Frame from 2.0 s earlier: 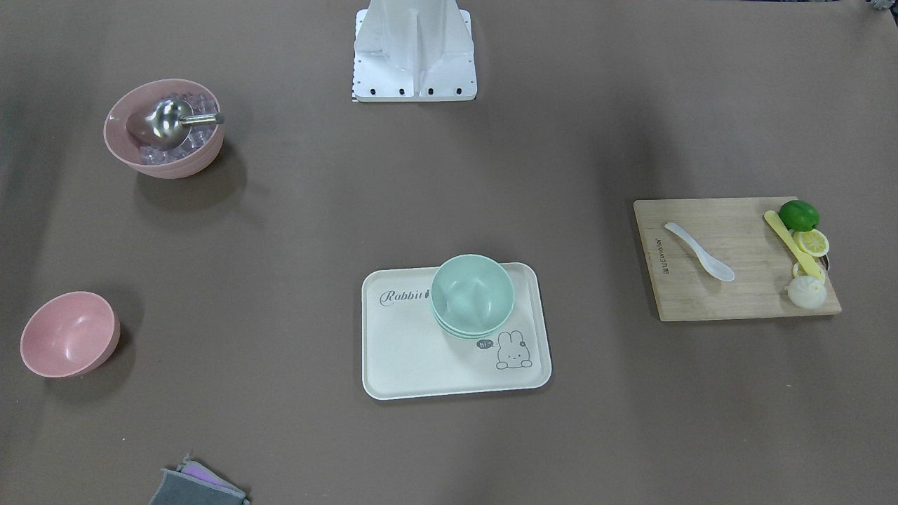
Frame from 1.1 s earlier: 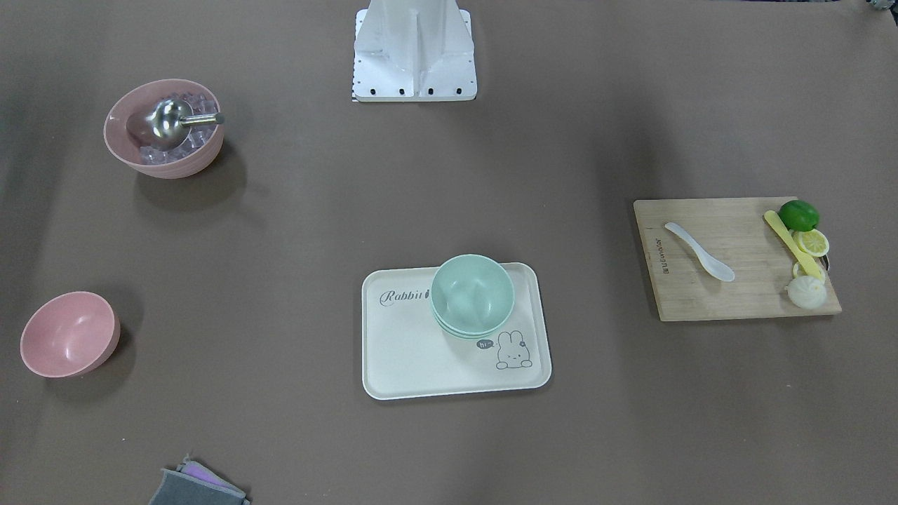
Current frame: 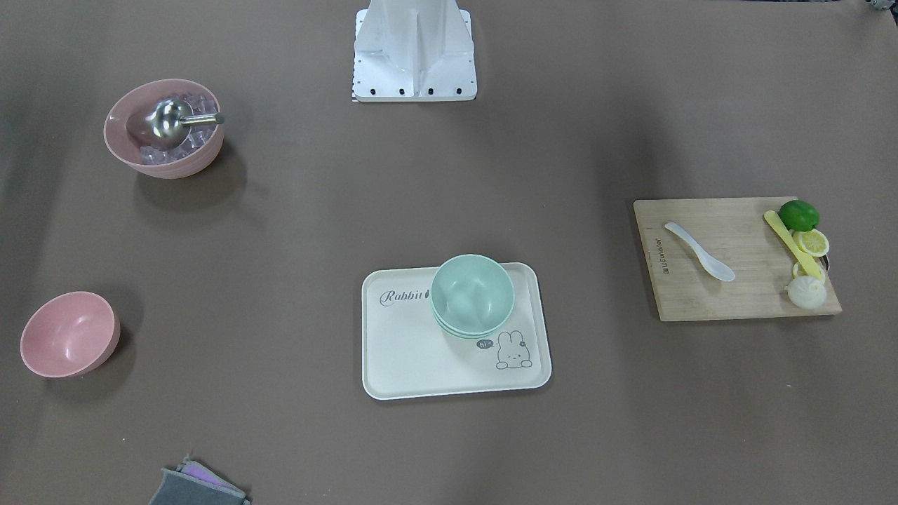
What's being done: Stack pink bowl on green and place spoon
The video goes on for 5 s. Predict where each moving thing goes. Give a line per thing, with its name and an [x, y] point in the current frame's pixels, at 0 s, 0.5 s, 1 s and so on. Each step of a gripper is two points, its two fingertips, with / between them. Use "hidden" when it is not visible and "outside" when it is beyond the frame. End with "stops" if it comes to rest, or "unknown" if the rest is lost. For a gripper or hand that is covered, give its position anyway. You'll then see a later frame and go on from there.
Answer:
robot's right gripper: outside outside outside outside outside outside outside [9, 306]/outside [41, 331]/outside [45, 329]/[2, 336] [44, 333]/[39, 334]

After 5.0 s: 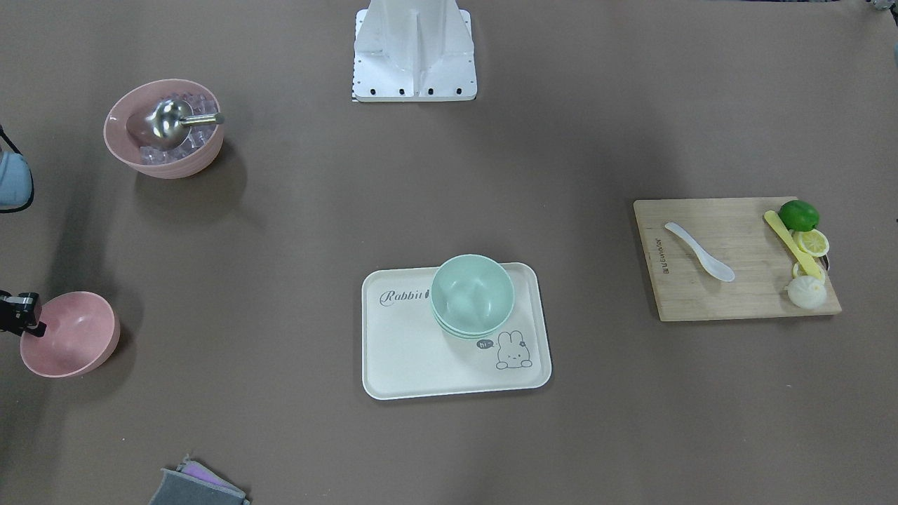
empty pink bowl: [70, 334] [126, 317] [181, 305] [228, 296] [264, 291] [300, 287] [319, 284] [335, 281] [339, 281] [340, 282] [350, 280]
robot's left gripper: outside outside outside [868, 239]/[822, 244] [761, 231]/[722, 247] [718, 225]/[682, 243] [713, 234]/[682, 251] [706, 239]/[679, 253] [693, 238]/[672, 249] [687, 241]/[680, 245] [687, 235]/[680, 238]
robot's right gripper: [45, 333]/[41, 333] [74, 324]/[72, 324] [133, 317]/[131, 317] [205, 305]/[202, 306] [237, 300]/[235, 301] [266, 298]/[263, 298] [287, 294]/[284, 295] [298, 293]/[295, 293] [299, 294]/[296, 294] [299, 295]/[296, 295] [310, 292]/[307, 293]

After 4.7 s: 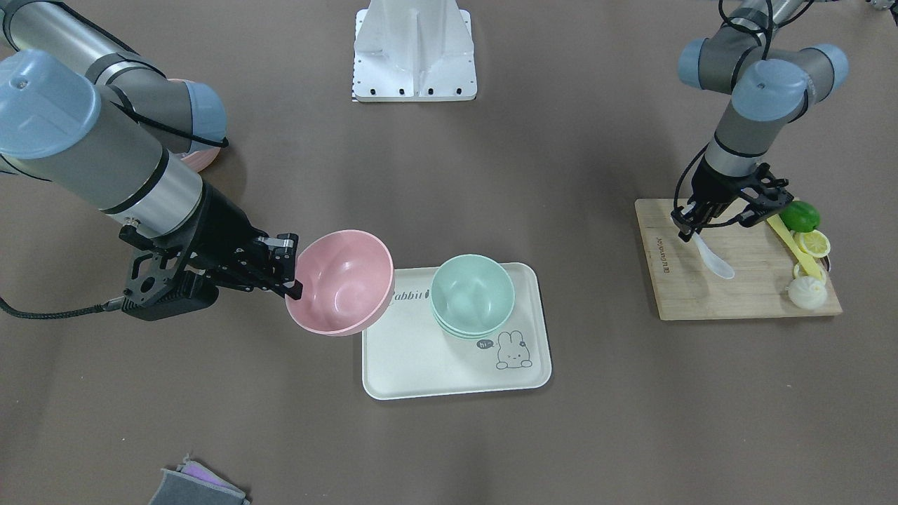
empty pink bowl: [341, 282] [363, 279] [414, 279] [465, 279] [475, 280] [476, 284] stops
white spoon: [707, 252] [704, 251] [699, 254] [694, 256] [694, 258] [695, 258] [689, 259] [668, 260] [617, 256] [541, 253] [486, 259]
robot's left gripper: [689, 237]/[682, 241] [684, 237]/[677, 240] [678, 239]/[671, 243] [676, 241]/[668, 244] [676, 241]/[669, 244] [676, 241]/[669, 244] [676, 241]/[669, 245] [666, 244]/[659, 247] [596, 239]/[589, 242] [516, 235]/[508, 239] [467, 238]/[458, 242]
robot's right gripper: [300, 294]/[297, 295] [338, 286]/[335, 287] [394, 278]/[391, 279] [429, 288]/[426, 289] [437, 290]/[434, 290] [437, 290]/[434, 291] [443, 293]/[423, 297] [457, 289]/[402, 300] [412, 300]/[355, 311] [326, 309]/[268, 323] [278, 321]/[219, 337]

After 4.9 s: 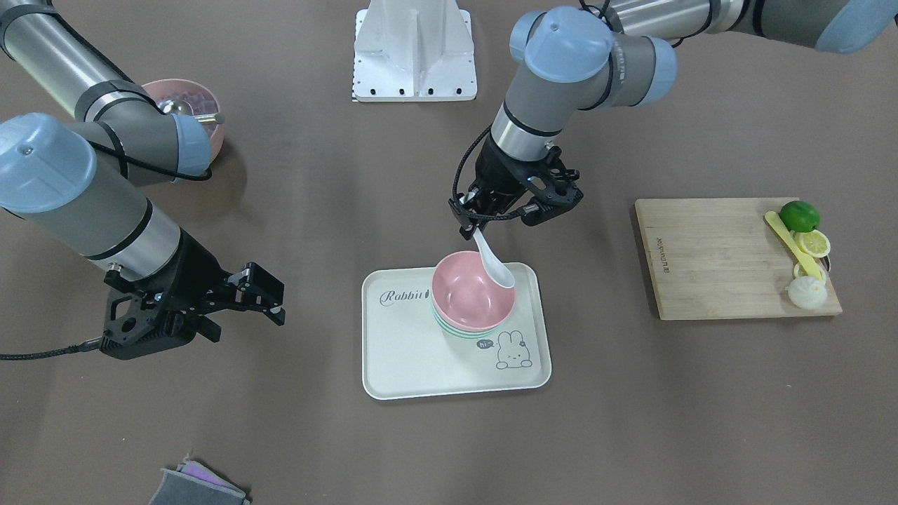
white spoon: [488, 257] [480, 266] [472, 275] stops
robot's left gripper: [476, 236]/[467, 239] [452, 246]/[444, 250] [452, 255]/[444, 259] [461, 250]/[437, 260] [515, 237]/[469, 251] [619, 234]/[565, 239] [712, 238]/[658, 246] [802, 222]/[747, 225] outside/[852, 211] outside outside
robot's right gripper: [284, 320]/[225, 336] [274, 322]/[215, 338] [274, 321]/[215, 337] [274, 318]/[215, 335] [238, 317]/[177, 333] [124, 293]/[52, 316] [17, 282]/outside outside outside outside outside

